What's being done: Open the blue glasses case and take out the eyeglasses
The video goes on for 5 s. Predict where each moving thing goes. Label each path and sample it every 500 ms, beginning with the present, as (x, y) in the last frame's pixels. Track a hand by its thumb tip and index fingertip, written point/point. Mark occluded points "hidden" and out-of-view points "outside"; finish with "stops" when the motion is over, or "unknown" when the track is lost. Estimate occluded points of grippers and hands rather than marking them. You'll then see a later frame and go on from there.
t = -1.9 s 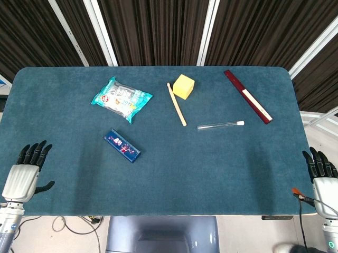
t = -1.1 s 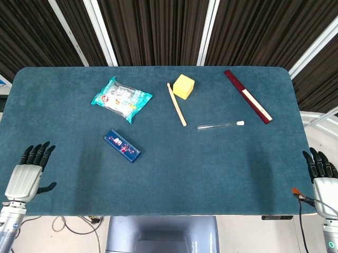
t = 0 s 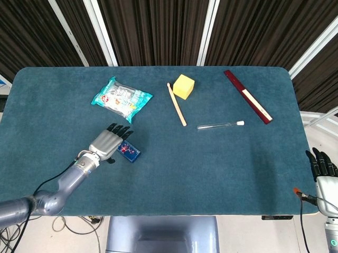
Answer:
left robot hand: (115, 161)/(133, 131) (118, 165)/(135, 136) (108, 168)/(124, 138) (105, 164)/(117, 133) (109, 162)/(120, 131) (104, 158)/(112, 127) (102, 159)/(110, 128) (104, 159)/(112, 131) (106, 157)/(113, 131) stops

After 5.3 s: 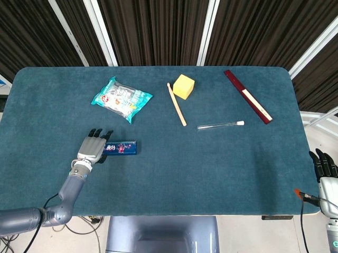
blue glasses case: (117, 148) (118, 145) (121, 143) (121, 142) (121, 140) (121, 137) (121, 137) (119, 138) (110, 147) (122, 165) (125, 168)
wire-rimmed eyeglasses: hidden hidden hidden (123, 144) (123, 144) (123, 144) (123, 144) (122, 145) (119, 148) (127, 158) (128, 160)
left robot hand: (106, 155)/(112, 131) (107, 151)/(114, 127) (110, 148)/(116, 125) (109, 141)/(114, 122) (106, 135)/(110, 115) (104, 140)/(108, 116) (97, 158)/(103, 135) (98, 167)/(105, 146) (103, 180)/(110, 162) (128, 185)/(138, 166) (129, 171)/(138, 148)

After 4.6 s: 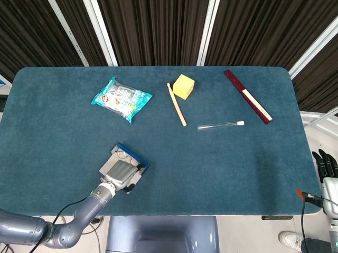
left robot hand: (134, 185)/(143, 166) (128, 167)/(137, 143) (122, 162)/(128, 139) (111, 167)/(116, 147) (110, 165)/(113, 149) (118, 159)/(119, 148) (121, 159)/(122, 151) stops

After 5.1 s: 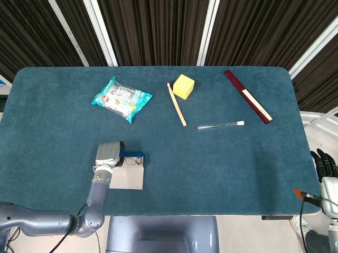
blue glasses case: (125, 170) (118, 154) (100, 151) (96, 151) stops
wire-rimmed eyeglasses: (124, 161) (117, 145) (100, 153) (95, 165) (95, 167) (95, 167) (94, 167) (94, 167) (93, 167) (102, 161) (136, 164)
left robot hand: (123, 158)/(124, 151) (116, 143)/(117, 136) (98, 139)/(99, 132) (94, 144)/(93, 130) (96, 149)/(95, 134) (94, 165)/(95, 155) (92, 167)/(93, 161) (91, 168)/(92, 163) (91, 167)/(92, 164) (102, 162)/(103, 159) (136, 163)/(137, 160)

